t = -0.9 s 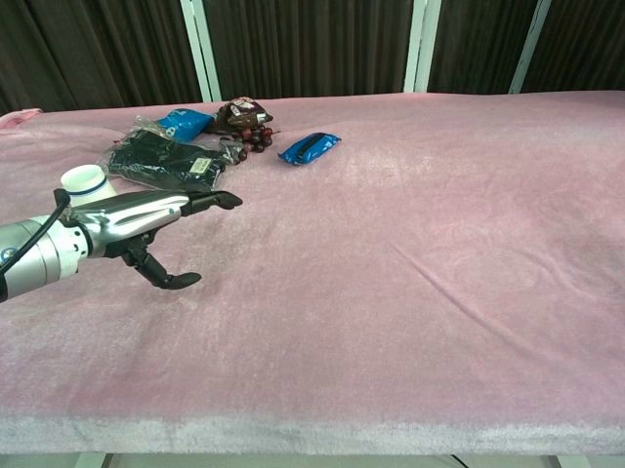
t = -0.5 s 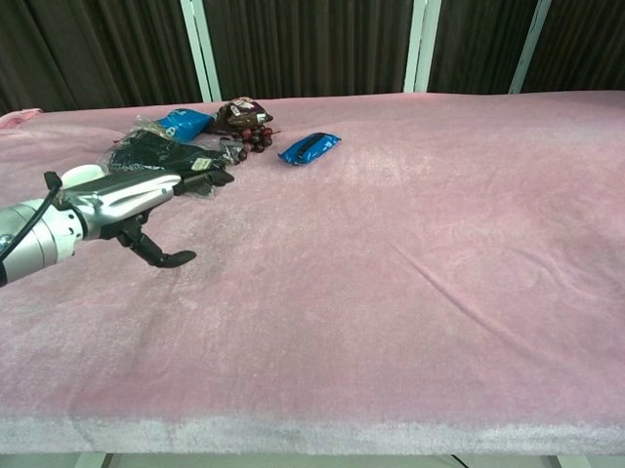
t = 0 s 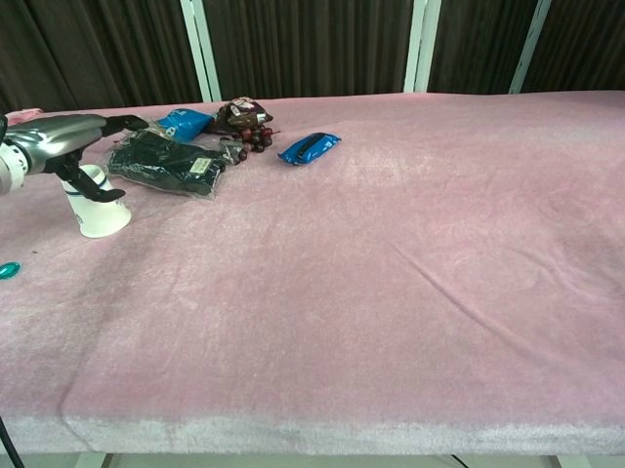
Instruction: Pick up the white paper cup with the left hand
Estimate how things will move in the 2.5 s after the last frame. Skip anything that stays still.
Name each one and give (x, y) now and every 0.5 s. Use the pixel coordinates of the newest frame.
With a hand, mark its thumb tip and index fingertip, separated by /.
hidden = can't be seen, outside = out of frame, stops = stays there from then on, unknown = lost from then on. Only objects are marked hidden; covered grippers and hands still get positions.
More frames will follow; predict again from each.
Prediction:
white paper cup: (97, 202) (97, 202) (102, 195) (27, 218) (2, 241) (1, 250)
five-fingered robot hand: (124, 193)/(147, 125) (95, 212)/(117, 154) (104, 201)/(119, 175) (28, 226)/(50, 196) outside outside

